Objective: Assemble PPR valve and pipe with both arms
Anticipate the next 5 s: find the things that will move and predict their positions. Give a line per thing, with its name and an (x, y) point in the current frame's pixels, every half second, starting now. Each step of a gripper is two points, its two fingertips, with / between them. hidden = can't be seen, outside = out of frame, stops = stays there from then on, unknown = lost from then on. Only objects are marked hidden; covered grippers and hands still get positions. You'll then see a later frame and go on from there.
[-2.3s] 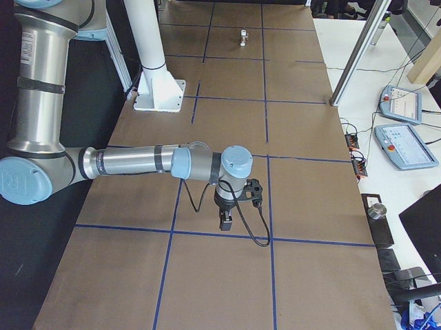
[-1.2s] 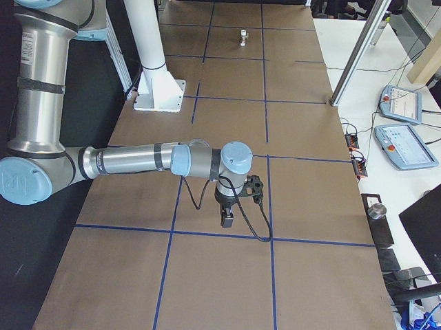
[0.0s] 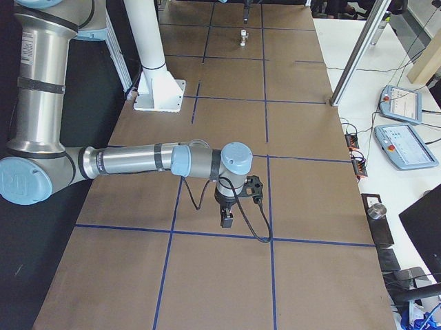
white PPR valve: (243, 38) (243, 38) (243, 38) (244, 37) (245, 37) (245, 44) (244, 59) (244, 75) (242, 80) (240, 85) (238, 91)
robot's left gripper: (247, 18)/(246, 24) (245, 27)/(244, 33) (244, 29)/(243, 35) (244, 32)/(243, 35) (244, 32)/(244, 34) (247, 32)/(248, 34) (246, 46)/(247, 49) (244, 67)/(245, 70) (240, 81)/(242, 85) (239, 84)/(241, 87) (238, 85)/(239, 88)

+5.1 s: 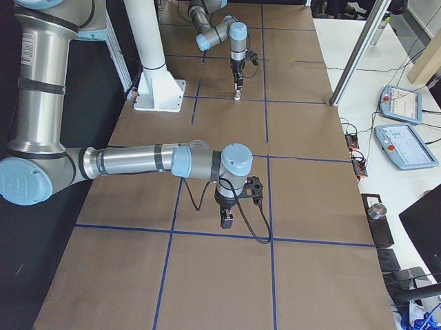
robot's left gripper: (237, 84)/(239, 89) (236, 76)/(239, 85) (241, 55)/(240, 63) (255, 26)/(251, 34) (256, 1)/(252, 7) outside stops
robot's right gripper: (221, 201)/(223, 224) (221, 201)/(224, 224) (230, 195)/(235, 218) (242, 194)/(248, 216) (245, 188)/(251, 210) (243, 175)/(249, 196) (238, 171)/(242, 190) (236, 167)/(239, 185) (231, 172)/(234, 189) (229, 176)/(232, 193) (229, 176)/(232, 191)

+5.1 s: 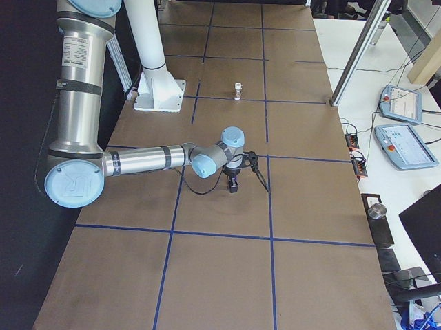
small metal pipe fitting: (232, 185) (236, 177) (240, 169) (241, 147) (239, 115) (238, 85) (238, 82) stops
robot's right gripper: (230, 176)/(232, 191) (231, 179)/(233, 187) (235, 173)/(236, 177) (248, 141)/(249, 146) (249, 104)/(248, 108) (239, 83)/(236, 86) (239, 77)/(236, 80) stops

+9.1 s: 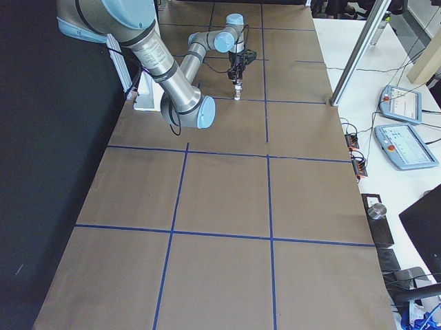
robot's right gripper: (240, 80)/(235, 84) (242, 75)/(235, 84) (255, 86)/(251, 95) (277, 117)/(279, 131) (278, 164)/(286, 182) (254, 206)/(261, 230) (241, 215)/(243, 240) (241, 215)/(244, 240) (242, 214)/(245, 239) stops

